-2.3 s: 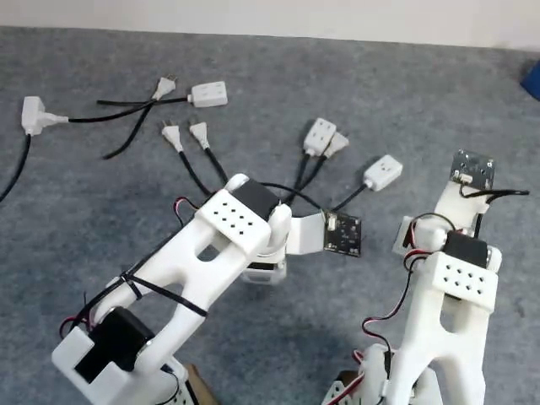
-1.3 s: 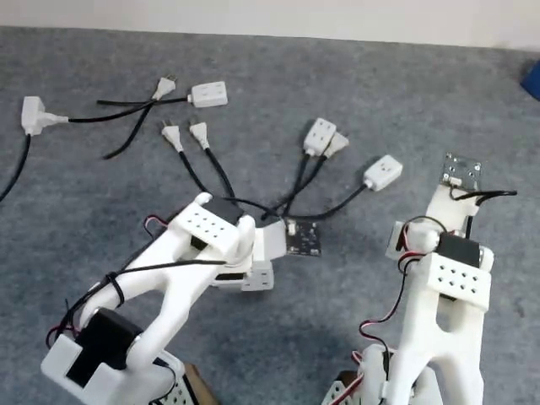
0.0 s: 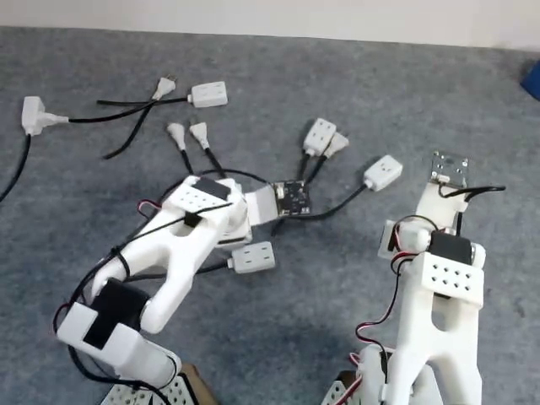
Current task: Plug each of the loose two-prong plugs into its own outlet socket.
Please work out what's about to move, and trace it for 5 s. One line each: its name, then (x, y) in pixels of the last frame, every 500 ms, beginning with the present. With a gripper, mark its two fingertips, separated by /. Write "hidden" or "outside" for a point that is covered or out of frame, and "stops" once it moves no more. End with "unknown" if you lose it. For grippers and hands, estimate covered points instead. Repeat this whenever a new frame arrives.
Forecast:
white outlet socket with black cord: (253, 257) (256, 272) (259, 285) stops
white two-prong plug with black cord: (199, 132) (199, 132) (199, 132) hidden hidden (199, 132) (199, 132) (199, 132) (205, 141) (245, 173) (284, 204)
left gripper: (240, 251)/(236, 238) (248, 259)/(245, 244) (247, 245)/(241, 228) (218, 175)/(195, 162) (189, 178)/(165, 171) (163, 179)/(140, 178) (154, 175)/(131, 178) (151, 174)/(128, 178) (150, 174)/(127, 178) (152, 177)/(129, 180) (154, 180)/(132, 182)
right gripper: (383, 242)/(405, 246) (383, 242)/(405, 246) (382, 241)/(404, 245) (367, 231)/(389, 233) (321, 193)/(344, 191) (273, 165)/(296, 159) (217, 177)/(241, 166) (205, 180)/(227, 169) (218, 180)/(229, 173) (264, 194)/(272, 189) (306, 214)/(313, 209)

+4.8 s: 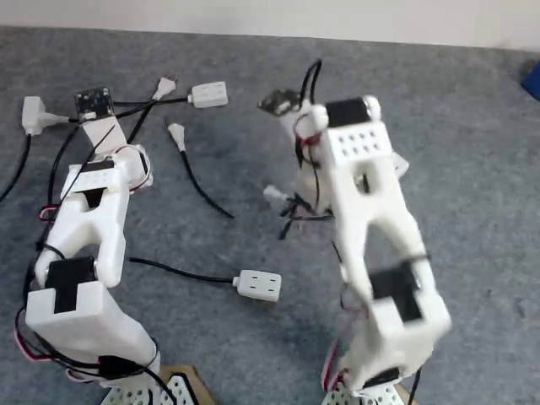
white two-prong plug with black cord: (274, 196) (298, 217) (322, 238) (341, 255) (340, 254) (339, 254) hidden hidden hidden (250, 166) hidden
left gripper: (154, 180)/(131, 182) (155, 181)/(133, 183) (157, 182)/(134, 183) (159, 183)/(136, 183) (159, 183)/(137, 183) (161, 184)/(138, 183) (161, 185)/(138, 183) (185, 165)/(146, 159) (214, 160)/(156, 148) (246, 162)/(169, 142) (241, 170)/(168, 146)
right gripper: (297, 205)/(305, 200) (319, 229)/(326, 223) (340, 252)/(347, 246) (356, 270)/(363, 264) (351, 269)/(357, 262) (349, 268)/(356, 261) (336, 237)/(344, 231) (291, 206)/(300, 200) (267, 193)/(275, 187) (252, 187)/(261, 181) (252, 185)/(260, 178)

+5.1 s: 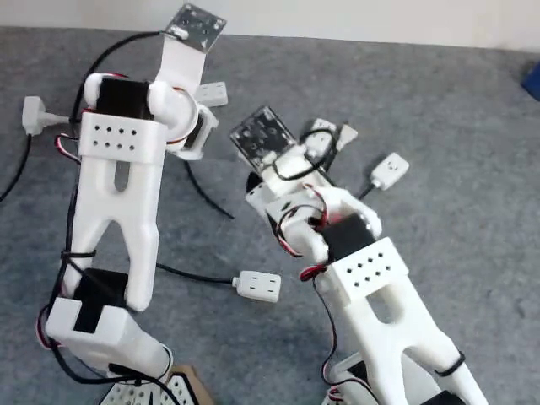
white two-prong plug with black cord: hidden hidden hidden (243, 202) (247, 210) (247, 210) (247, 211) (246, 211) (249, 213) hidden hidden
left gripper: (238, 171)/(167, 147) (211, 158)/(148, 150) (226, 194)/(168, 173) (229, 207)/(174, 182) (231, 209)/(175, 183) (244, 229)/(189, 194) (242, 221)/(186, 189) (239, 213)/(184, 185) (237, 216)/(185, 190) (207, 183)/(154, 179) (186, 182)/(138, 184)
right gripper: (251, 184)/(260, 177) (239, 231)/(246, 224) (241, 222)/(250, 215) (245, 221)/(254, 214) (249, 228)/(257, 221) (249, 228)/(257, 221) (248, 229)/(257, 222) (248, 230)/(256, 223) (251, 234)/(259, 227) (263, 275)/(272, 268) (257, 276)/(266, 270)

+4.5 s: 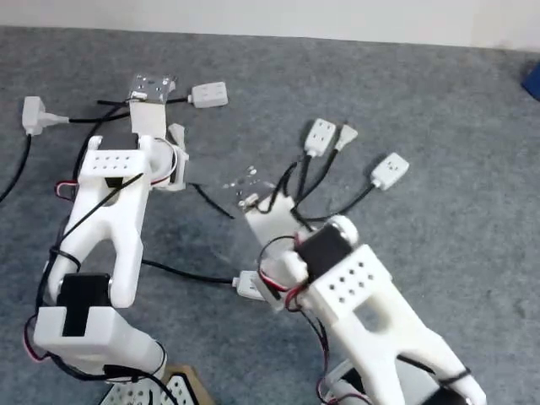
white two-prong plug with black cord: hidden hidden hidden hidden hidden hidden hidden (246, 238) (258, 230) (241, 248) hidden
left gripper: (207, 183)/(154, 179) (186, 182)/(138, 184) (177, 182)/(130, 186) (176, 181)/(130, 186) (175, 181)/(129, 186) (177, 183)/(132, 188) (182, 186)/(136, 188) (201, 202)/(151, 186) (216, 217)/(161, 192) (231, 226)/(181, 202) (229, 229)/(180, 204)
right gripper: (263, 275)/(272, 268) (257, 276)/(266, 270) (250, 278)/(259, 275) (242, 283)/(251, 282) (235, 287)/(244, 289) (247, 285)/(257, 287) (251, 276)/(259, 272) (260, 251)/(266, 244) (266, 241)/(272, 233) (249, 259)/(254, 251) (235, 266)/(241, 258)

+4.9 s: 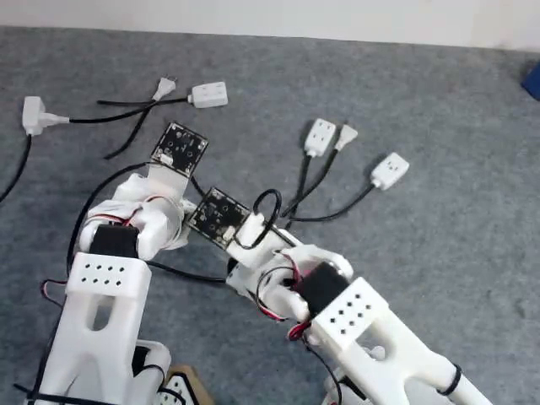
white two-prong plug with black cord: hidden hidden (239, 250) (243, 253) hidden hidden (241, 262) (242, 262) (248, 261) (251, 260) hidden
left gripper: (228, 228)/(179, 202) (234, 234)/(185, 209) (240, 240)/(192, 215) (246, 248)/(198, 221) (243, 246)/(196, 220) (240, 244)/(192, 219) (209, 219)/(158, 205) (164, 181)/(107, 185) (158, 178)/(102, 184) (153, 175)/(98, 183) (152, 175)/(96, 183)
right gripper: (234, 267)/(240, 259) (240, 263)/(245, 255) (246, 259)/(251, 251) (272, 265)/(277, 256) (261, 271)/(266, 263) (257, 274)/(262, 266) (261, 273)/(266, 264) (262, 274)/(267, 265) (264, 274)/(270, 266) (265, 276)/(271, 268) (261, 278)/(267, 270)

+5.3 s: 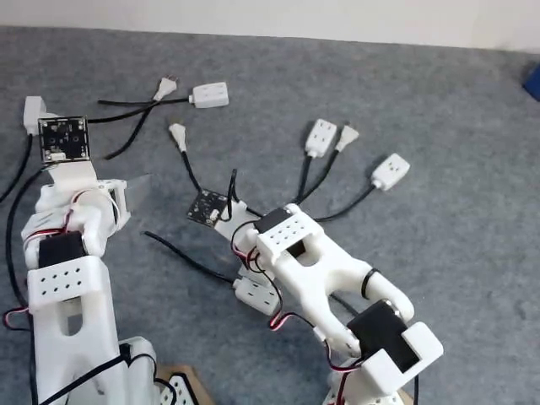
white two-prong plug with black cord: hidden hidden (244, 237) (238, 254) (238, 254) (239, 251) hidden hidden hidden hidden hidden
left gripper: (152, 175)/(96, 183) (180, 189)/(121, 189) (206, 203)/(144, 195) (224, 222)/(163, 204) (235, 240)/(176, 214) (238, 244)/(178, 219) (203, 216)/(142, 209) (194, 215)/(133, 209) (187, 213)/(127, 208) stops
right gripper: (258, 278)/(263, 269) (256, 258)/(261, 250) (253, 248)/(259, 241) (248, 264)/(254, 257) (247, 263)/(253, 256) (246, 260)/(252, 252) (251, 281)/(256, 273) (251, 297)/(254, 289) (249, 291)/(251, 283) (256, 283)/(259, 274) (254, 287)/(257, 278)

